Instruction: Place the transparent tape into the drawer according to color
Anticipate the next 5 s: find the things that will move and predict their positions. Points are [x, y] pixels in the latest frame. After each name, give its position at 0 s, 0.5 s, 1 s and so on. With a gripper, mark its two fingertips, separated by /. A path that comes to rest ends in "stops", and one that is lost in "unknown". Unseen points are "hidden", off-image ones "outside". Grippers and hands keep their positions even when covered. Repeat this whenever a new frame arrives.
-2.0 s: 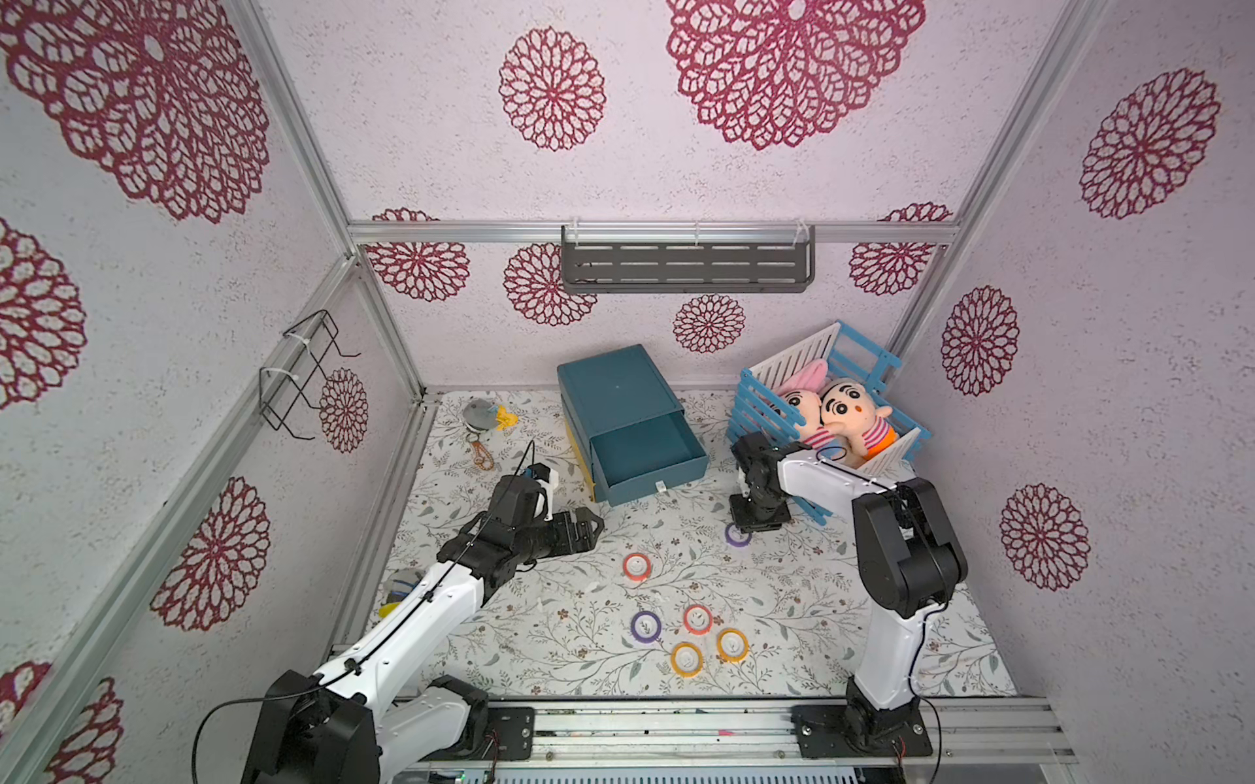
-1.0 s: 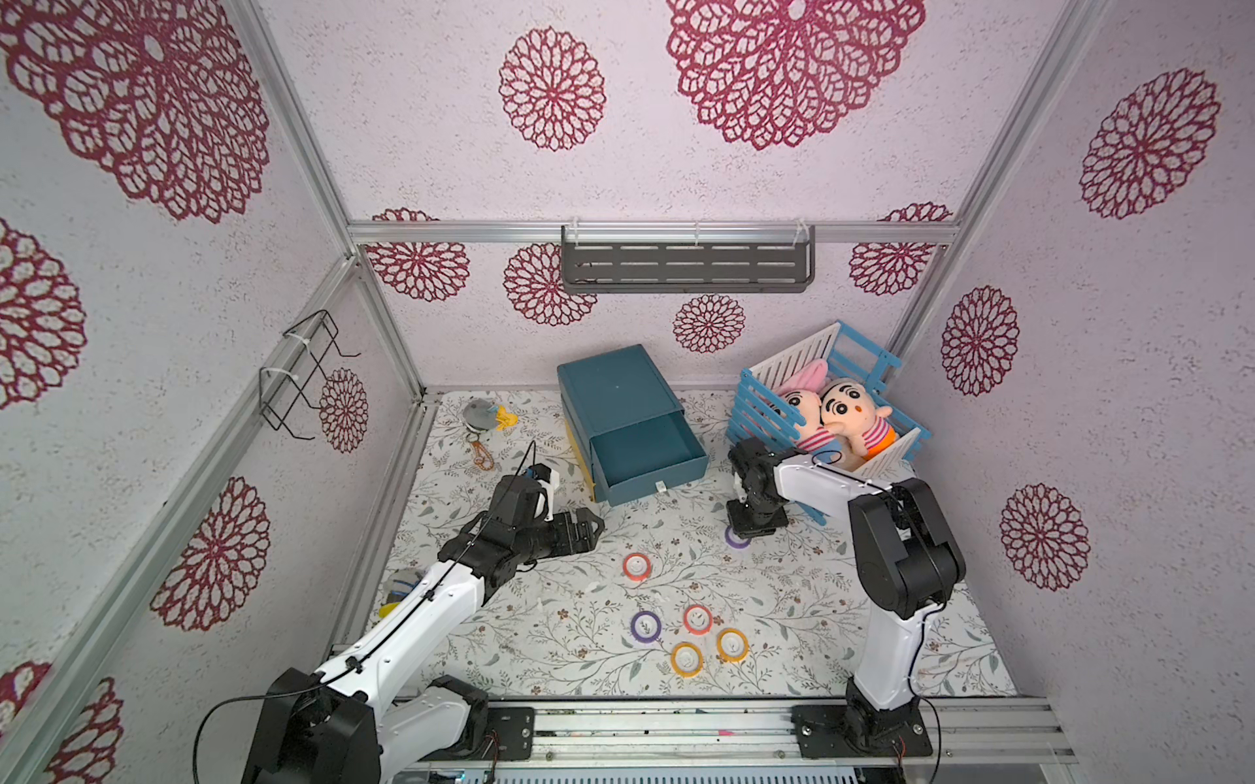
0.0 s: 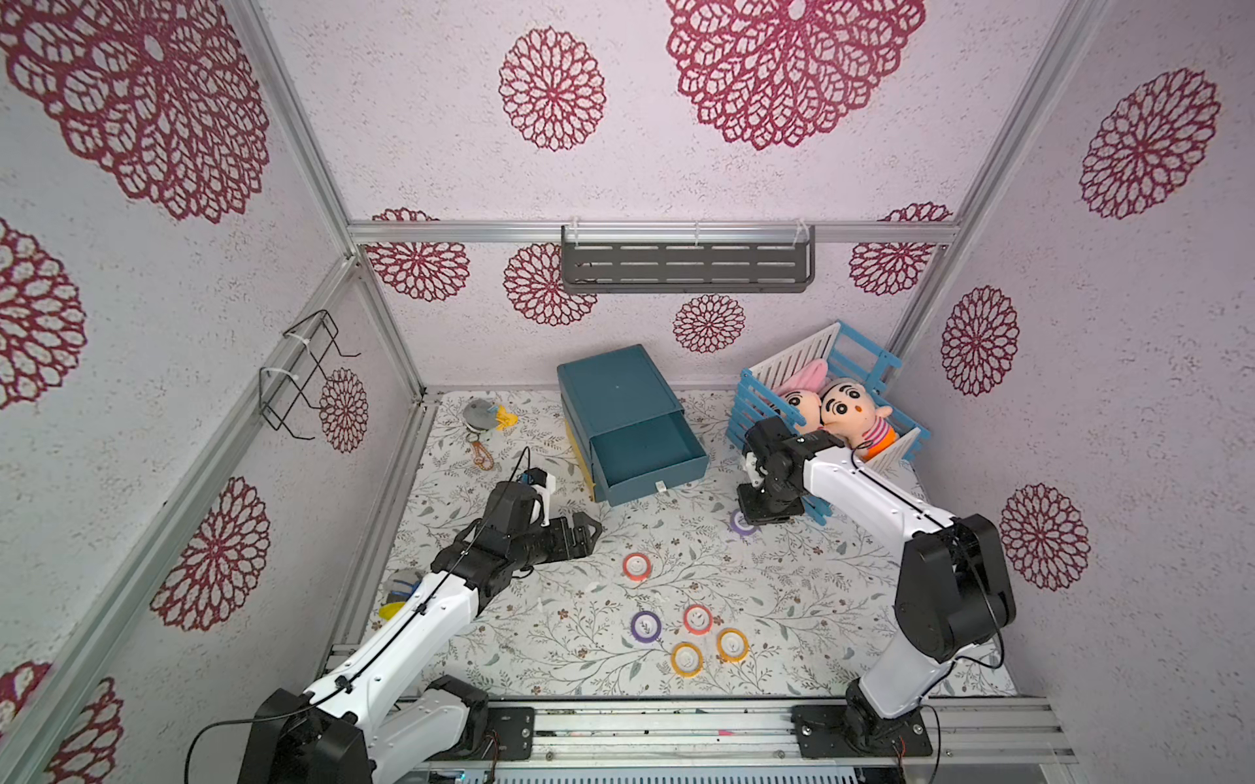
purple tape ring: [743, 521] [738, 464] [690, 450] [671, 450] [662, 455] [659, 466] stops
robot's left gripper: [560, 537]/[601, 529] [560, 537]/[601, 529] [563, 540]/[604, 532] [571, 549]/[612, 543] [576, 553]/[618, 548] [592, 578]/[638, 578] [608, 609]/[658, 613] [609, 620]/[652, 624] [617, 626]/[645, 630] [634, 628]/[645, 629] [637, 628]/[647, 629]
robot's right gripper: [749, 521]/[757, 520] [749, 463]/[758, 462] [694, 441]/[703, 439] [677, 451]/[686, 449] [662, 445]/[682, 441] [657, 442]/[705, 432] [719, 493]/[766, 491] [731, 528]/[775, 529] [740, 532]/[784, 535] stops

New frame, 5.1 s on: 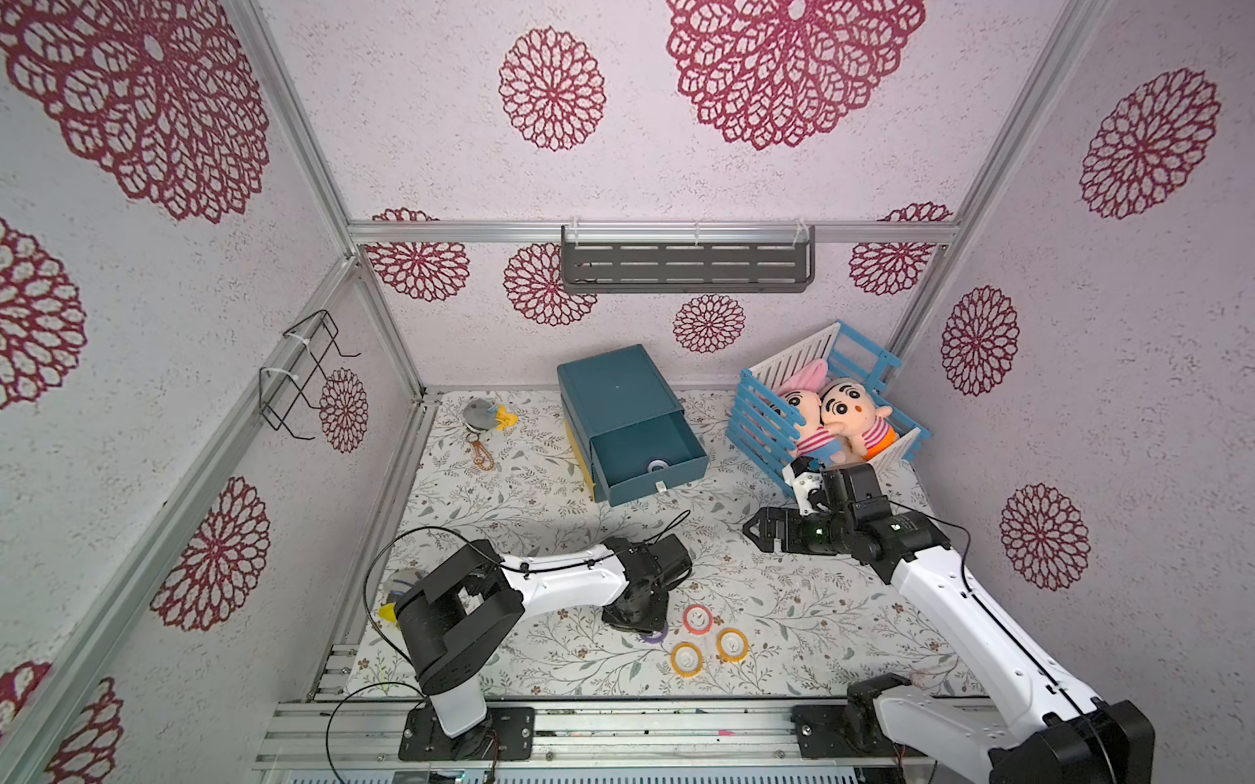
purple tape ring: [651, 627] [643, 627] [644, 604] [645, 581] [634, 529] [621, 477] [626, 458] stops
robot's left gripper: [637, 628]/[647, 629] [627, 625]/[636, 626] [623, 612]/[632, 614] [622, 580]/[632, 581] [606, 527]/[616, 527] [591, 472]/[602, 473] [605, 447]/[615, 448] [597, 444]/[634, 448] [553, 421]/[608, 419] [556, 416]/[596, 407] [569, 418]/[593, 412]
robot's right gripper: [744, 529]/[788, 533] [745, 528]/[788, 532] [745, 528]/[787, 532] [743, 526]/[785, 530] [743, 519]/[784, 522] [742, 518]/[783, 521] [741, 517]/[782, 521] [739, 514]/[779, 518] [698, 510]/[735, 503] [669, 497]/[706, 486] [662, 495]/[691, 486]

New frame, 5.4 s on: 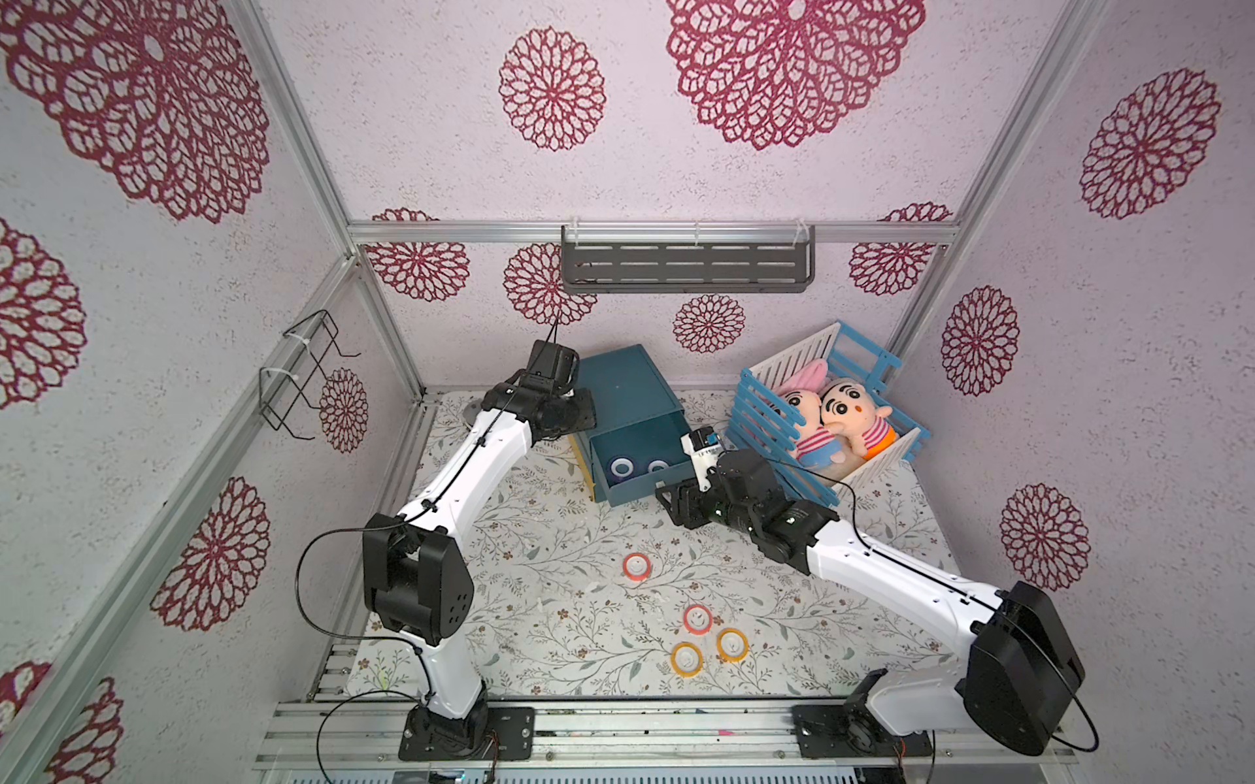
purple tape ring: [657, 466] [657, 465] [651, 451] [647, 443] hidden hidden hidden hidden hidden hidden hidden
purple tape ring: [622, 466] [622, 463] [616, 451] [607, 441] [604, 437] hidden hidden hidden hidden hidden hidden
teal drawer with white pull tab: [649, 459] [647, 455] [641, 443] [636, 434] stops
robot's right gripper: [656, 493]/[682, 485] [647, 483]/[672, 474] [632, 468]/[658, 460] [622, 456]/[648, 448] [615, 448]/[641, 439] [612, 444]/[639, 436] [615, 458]/[647, 447] [644, 484]/[666, 487] [645, 475]/[655, 484] [638, 465]/[645, 474] [636, 459]/[642, 466]

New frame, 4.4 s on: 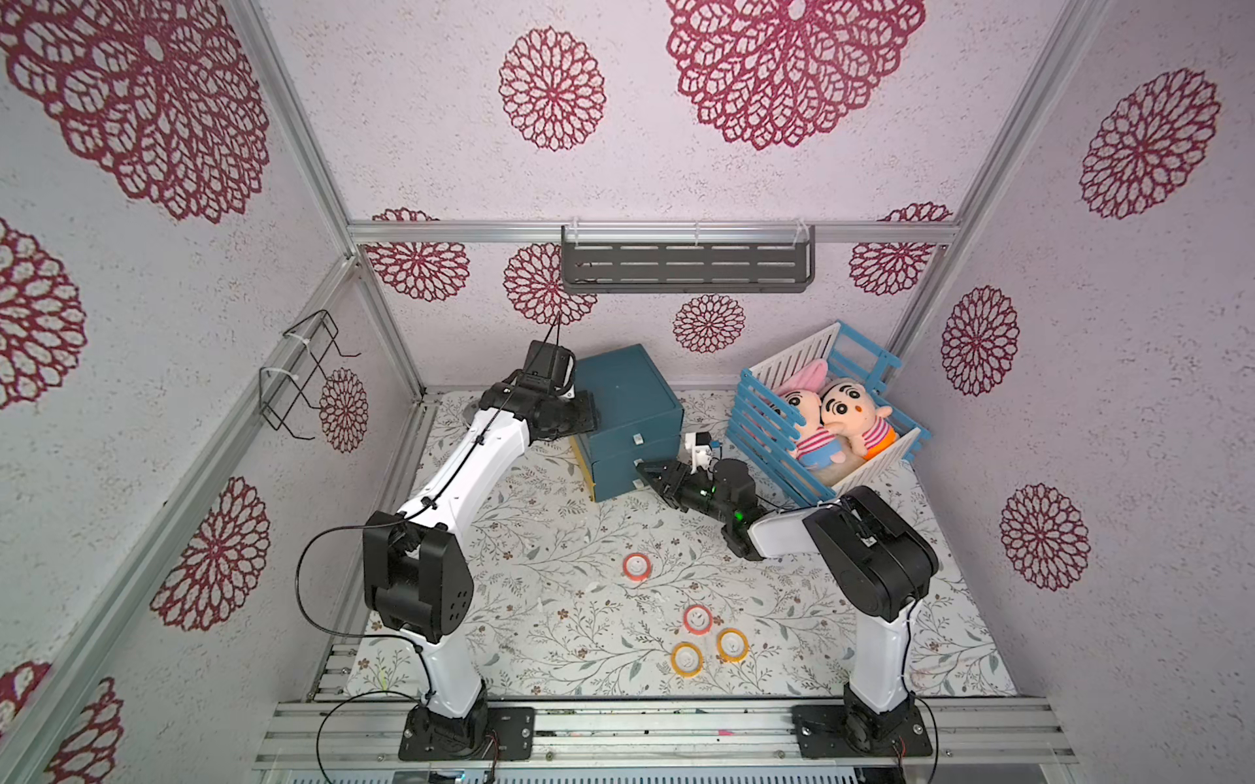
teal drawer with white pull tab: [633, 455] [633, 455] [633, 455] [635, 457] [639, 462] [645, 472] stops
robot's left gripper: [577, 422]/[600, 417] [577, 422]/[600, 417] [577, 422]/[600, 417] [576, 424]/[600, 419] [576, 424]/[600, 419] [576, 424]/[600, 419] [573, 426]/[601, 421] [561, 433]/[603, 424] [550, 474]/[597, 462] [557, 531]/[603, 520] [557, 552]/[602, 541]
robot's right gripper: [639, 465]/[646, 475] [636, 459]/[642, 467] [638, 461]/[642, 466] [639, 462]/[640, 463] [648, 476]/[649, 477] [662, 499]/[662, 500] [661, 499]/[669, 509] [665, 497]/[688, 512] [680, 518]/[714, 523] [697, 571]/[736, 566] [697, 611]/[727, 597]

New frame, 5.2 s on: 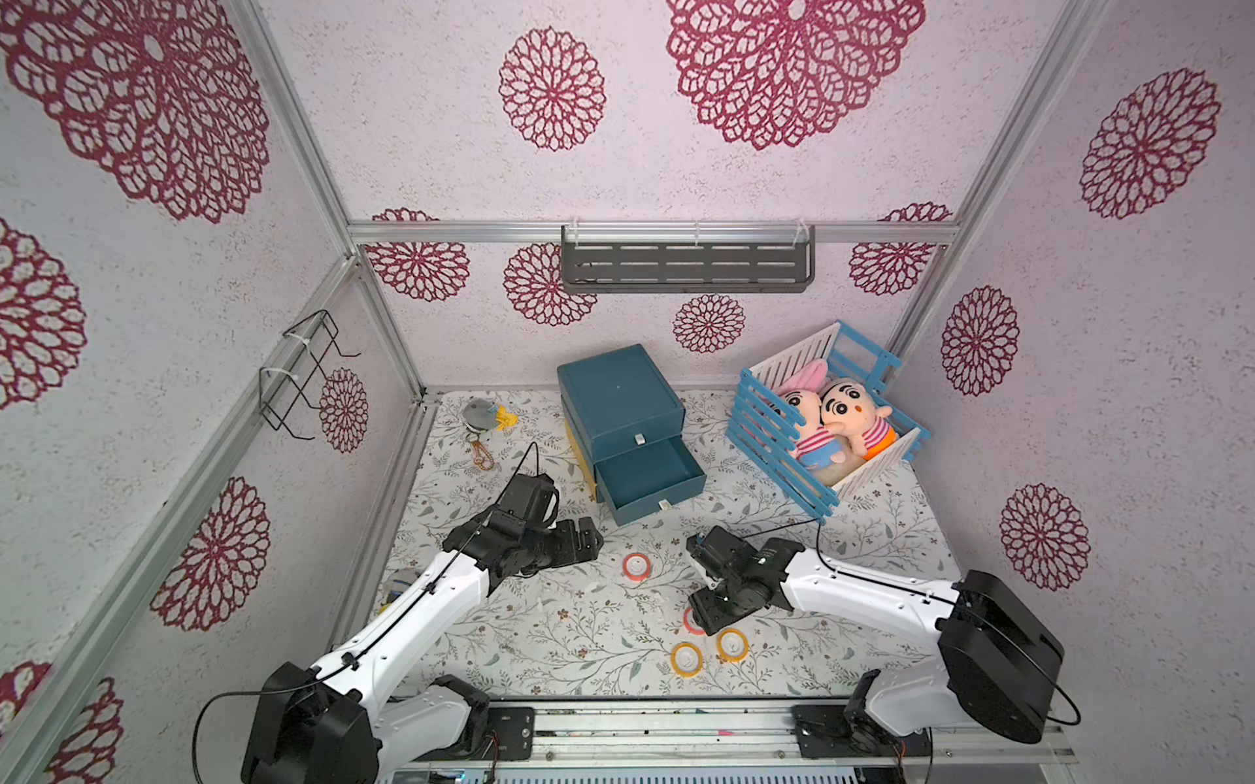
red tape ring: [696, 617] [696, 617] [696, 617] [695, 619] [694, 613] [694, 602] [694, 592] [686, 540] [671, 480] [660, 468] [653, 492]
robot's right gripper: [696, 621]/[724, 606] [698, 620]/[720, 608] [698, 619]/[715, 609] [699, 618]/[707, 613] [700, 618]/[707, 613] [702, 612]/[709, 608] [702, 589]/[710, 585] [697, 536]/[705, 533] [680, 475]/[688, 472] [671, 463]/[679, 460] [660, 467]/[693, 456]

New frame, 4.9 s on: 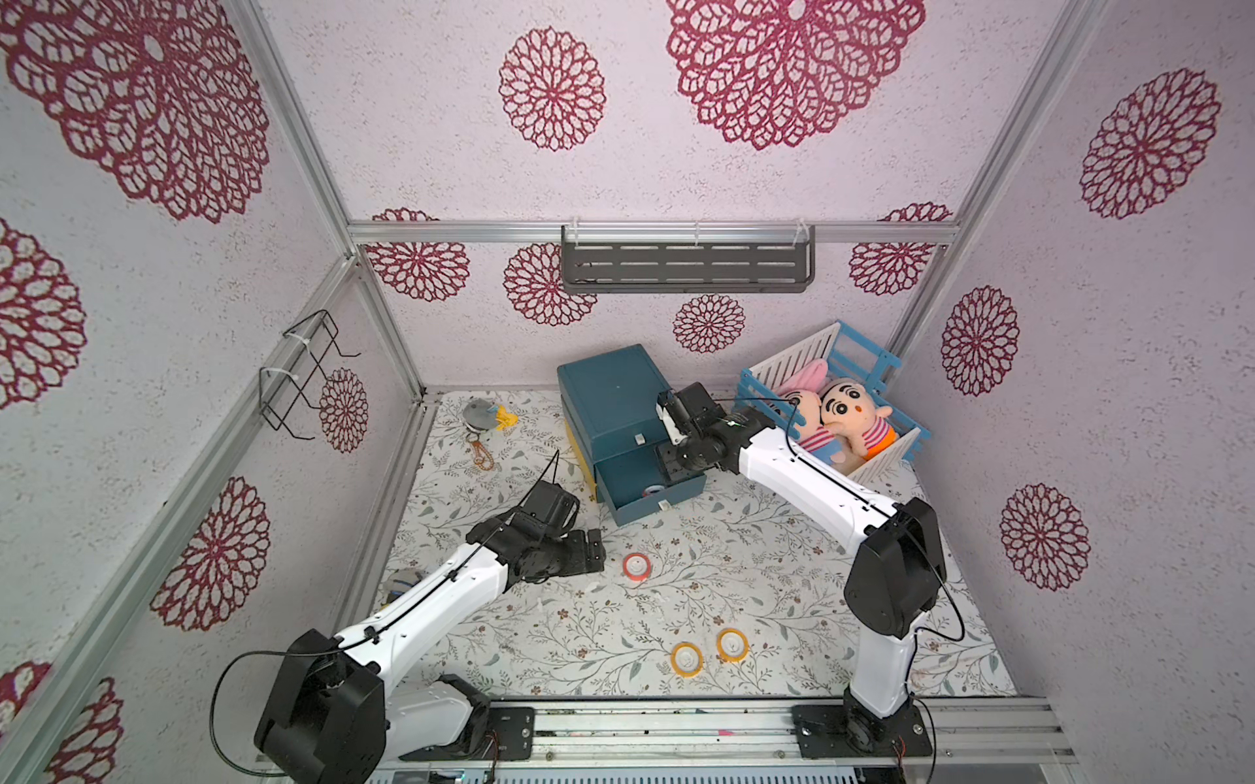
red tape ring: [635, 566] [635, 566] [635, 566] hidden hidden hidden hidden [616, 606] stops
robot's left gripper: [557, 565]/[605, 556] [574, 568]/[624, 566] [590, 574]/[638, 569] [591, 572]/[638, 566] [592, 573]/[640, 570] [583, 588]/[632, 586] [568, 603]/[618, 602] [577, 609]/[619, 605] [580, 606]/[615, 602] [587, 607]/[609, 607] [592, 608]/[602, 608]
robot's right gripper: [660, 466]/[690, 455] [676, 469]/[725, 456] [699, 464]/[749, 454] [705, 457]/[757, 448] [708, 460]/[759, 450] [710, 455]/[762, 445] [710, 455]/[762, 445] [713, 453]/[765, 444] [713, 457]/[765, 447] [713, 468]/[765, 458] [713, 499]/[761, 490]

